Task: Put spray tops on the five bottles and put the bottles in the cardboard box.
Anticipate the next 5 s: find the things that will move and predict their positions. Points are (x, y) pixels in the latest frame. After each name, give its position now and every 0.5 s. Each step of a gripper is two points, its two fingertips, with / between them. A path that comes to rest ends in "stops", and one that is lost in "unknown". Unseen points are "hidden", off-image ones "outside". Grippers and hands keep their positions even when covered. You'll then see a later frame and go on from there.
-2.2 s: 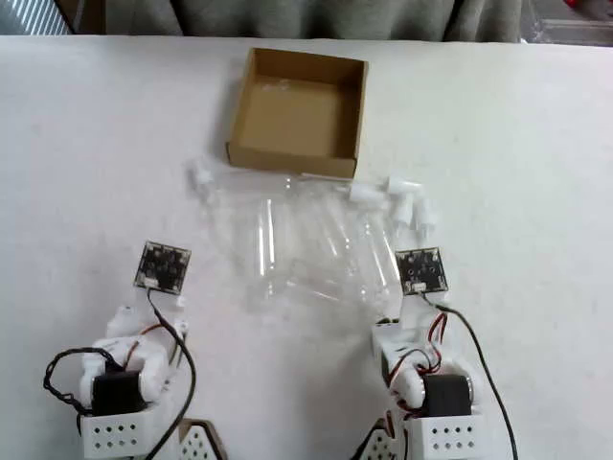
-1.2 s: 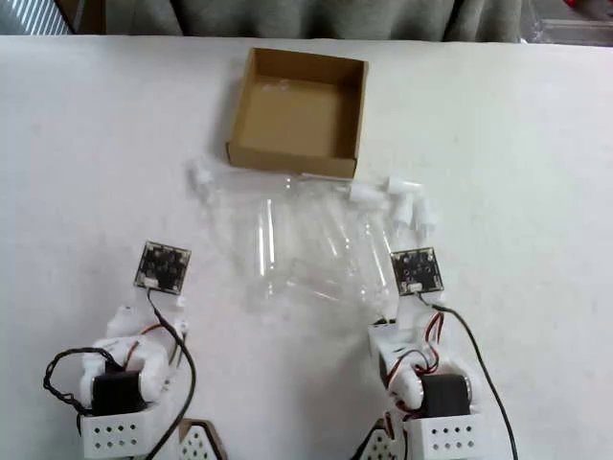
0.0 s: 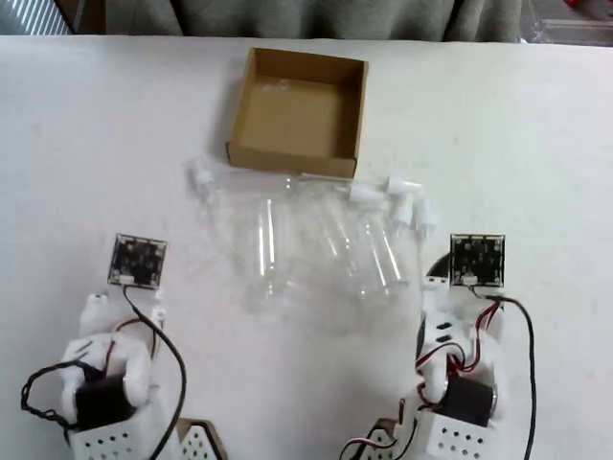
cardboard box: (298, 113) (298, 113) (298, 113) (298, 113) (298, 113) (293, 118) (281, 140) (293, 156) (306, 162) (300, 169) (295, 175)
clear plastic bottle: (261, 245) (261, 245) (261, 245) (261, 245) (261, 245) (260, 250) (254, 276) (249, 298) (248, 299) (247, 307) (247, 314)
clear plastic bottle: (257, 186) (257, 186) (257, 186) (257, 186) (257, 186) (255, 191) (250, 217) (248, 237) (246, 239) (243, 244) (239, 251)
clear plastic bottle: (325, 228) (325, 228) (325, 228) (325, 228) (325, 228) (324, 231) (326, 245) (331, 256) (333, 259) (334, 265) (335, 269)
clear plastic bottle: (377, 253) (377, 253) (377, 253) (377, 253) (377, 253) (377, 253) hidden hidden hidden hidden (400, 280)
clear plastic bottle: (329, 287) (329, 287) (329, 287) (329, 287) (329, 287) (328, 288) (328, 294) (328, 300) (328, 303) (327, 309) (326, 311)
white spray top: (203, 184) (203, 184) (203, 184) (203, 184) (203, 184) (201, 188) (196, 198) stops
white spray top: (402, 213) (402, 213) (402, 213) hidden hidden (402, 214) (405, 219) (411, 225) (414, 226) (417, 227) hidden
white spray top: (424, 219) (424, 219) hidden hidden hidden (425, 219) (426, 219) hidden (439, 222) (443, 224) hidden
left gripper: (136, 296)/(145, 297) (114, 281)/(124, 281) (127, 268)/(139, 268) (135, 268)/(152, 267) (133, 265)/(164, 262) (132, 263)/(173, 258) stops
right gripper: (450, 254)/(460, 255) (423, 243)/(433, 242) (412, 204)/(425, 202) (384, 142)/(404, 140) (363, 134)/(387, 130) (343, 133)/(367, 128) (338, 155)/(350, 150) (353, 165)/(364, 161) (363, 178)/(374, 176) (358, 189)/(369, 187) (355, 190)/(366, 187)

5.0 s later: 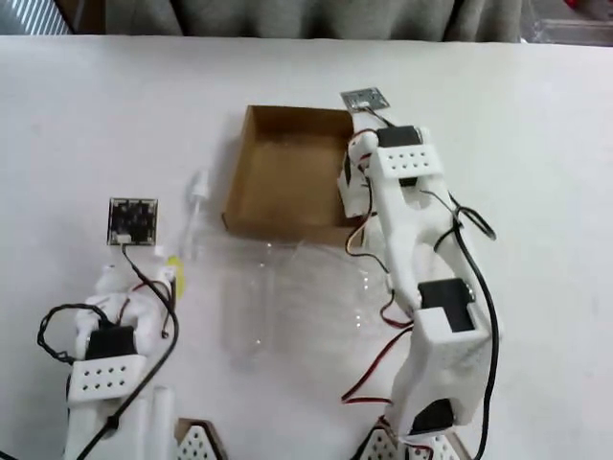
cardboard box: (295, 175) (306, 178) (312, 179) (314, 179) (305, 174) (293, 170) (286, 170) (283, 172) stops
right gripper: (355, 190)/(366, 187) (367, 193)/(378, 190) (374, 194)/(385, 191) (377, 193)/(387, 190) (368, 184)/(379, 181) (356, 173)/(367, 170) (347, 173)/(358, 168) (344, 173)/(359, 167) (346, 175)/(365, 167) (398, 217)/(420, 212) (430, 279)/(452, 276)

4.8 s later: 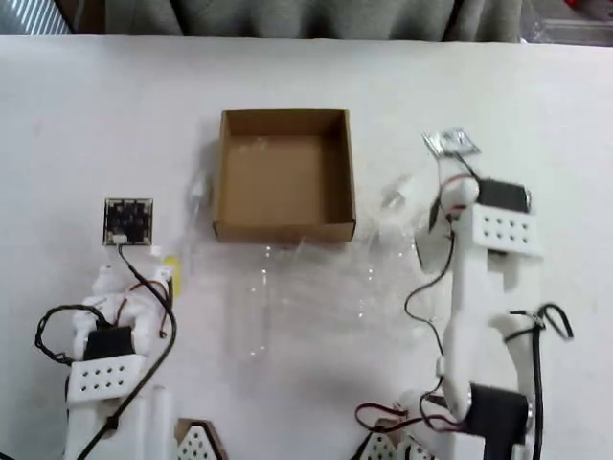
clear plastic bottle: (248, 319) (248, 319) (248, 319) (248, 319) (248, 319) (248, 319) (248, 319) (247, 330) (245, 343) stops
clear plastic bottle: (238, 257) (238, 257) (238, 257) (238, 257) (238, 257) (238, 257) (238, 257) (238, 262) (239, 267) stops
left gripper: (129, 262)/(170, 257) (129, 262)/(170, 257) (136, 250)/(174, 261) (175, 242)/(200, 270) (221, 235)/(233, 281) (220, 233)/(223, 280) (226, 238)/(228, 286) (229, 242)/(230, 291) (231, 247)/(232, 295) (226, 247)/(229, 294) (220, 246)/(227, 292)
right gripper: (426, 256)/(448, 253) (437, 312)/(457, 311) (434, 316)/(454, 315) stops

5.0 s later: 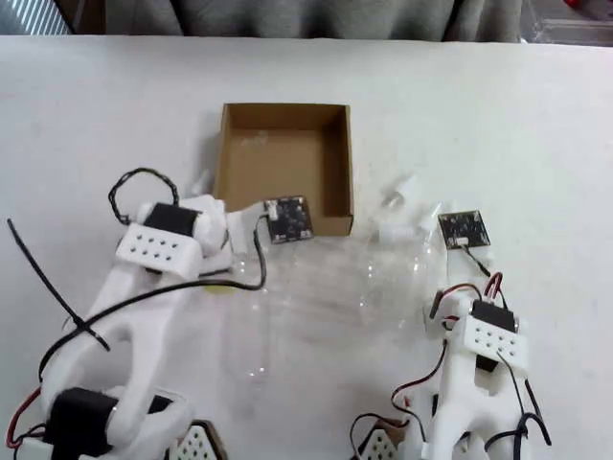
clear plastic bottle: (238, 269) (238, 269) (238, 269) (238, 269) (238, 269) (238, 269) (237, 268) (236, 259) (222, 258) (179, 250) (155, 244)
left gripper: (220, 246)/(227, 292) (222, 251)/(233, 296) (228, 255)/(237, 302) (229, 254)/(234, 300) (232, 253)/(237, 299) (233, 256)/(238, 305) (232, 255)/(240, 302) (229, 245)/(245, 282) (217, 240)/(247, 265) (170, 232)/(210, 240) (143, 227)/(185, 227)
right gripper: (432, 315)/(451, 314) (432, 315)/(451, 314) (432, 315)/(451, 314) (432, 315)/(451, 314) (432, 315)/(451, 314) (432, 315)/(451, 314) (432, 315)/(451, 314) (432, 315)/(451, 314) (432, 315)/(451, 314) (435, 310)/(455, 309) (445, 249)/(467, 249)

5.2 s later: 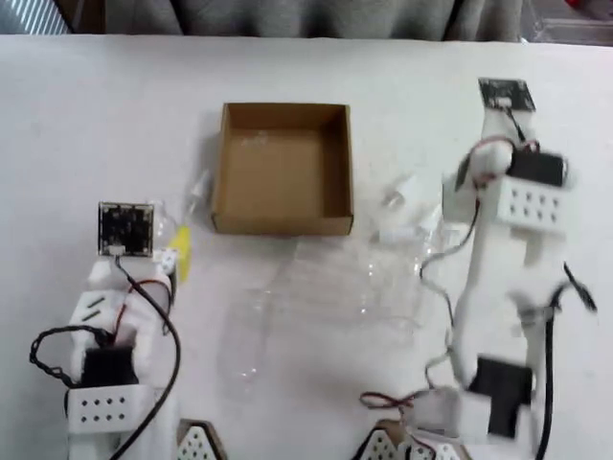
clear plastic bottle: (154, 244) (155, 244) (156, 243) (156, 242) (156, 242) (146, 237) (130, 228) (125, 224) (169, 240) (222, 243) (222, 245)
white spray top: (397, 195) (397, 195) (397, 195) (397, 195) (397, 195) (422, 192) (462, 189) (495, 185) (497, 182) (473, 87) (373, 88)
left gripper: (142, 227)/(185, 226) (142, 226)/(185, 225) (143, 226)/(185, 225) (144, 225)/(186, 224) (144, 225)/(186, 224) (132, 220)/(177, 217) (112, 211)/(163, 206) (105, 204)/(161, 200) (149, 209)/(210, 217) (206, 214)/(264, 228) (205, 219)/(263, 232)
right gripper: (450, 211)/(474, 212) (415, 185)/(441, 193) (396, 181)/(422, 192) (389, 190)/(414, 202) (387, 191)/(408, 202) (410, 189)/(431, 200) (448, 188)/(473, 200) (477, 187)/(507, 199) (475, 185)/(511, 195) (451, 80)/(489, 82) (349, 83)/(391, 78)

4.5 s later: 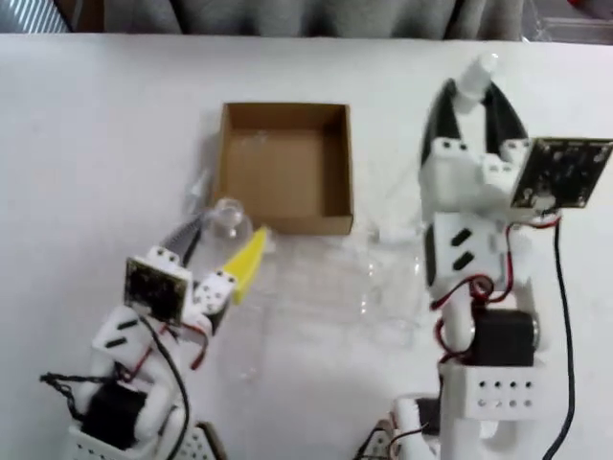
clear plastic bottle: (222, 243) (222, 245) (221, 247) (207, 242) stops
white spray top: (473, 87) (373, 88) (273, 88) (254, 80) (243, 75) (232, 80) (226, 79) (224, 76) (222, 73) (229, 86) (236, 100)
left gripper: (206, 214)/(264, 228) (205, 219)/(263, 232) (205, 224)/(262, 236) (188, 221)/(246, 226) stops
right gripper: (451, 80)/(489, 82) (349, 83)/(391, 78) (246, 87)/(293, 73) (231, 79)/(273, 63) (220, 74)/(262, 58) (209, 80)/(249, 64) (203, 80)/(243, 64) (201, 76)/(241, 60) (199, 72)/(239, 57) (207, 85)/(245, 70) (215, 98)/(250, 83)

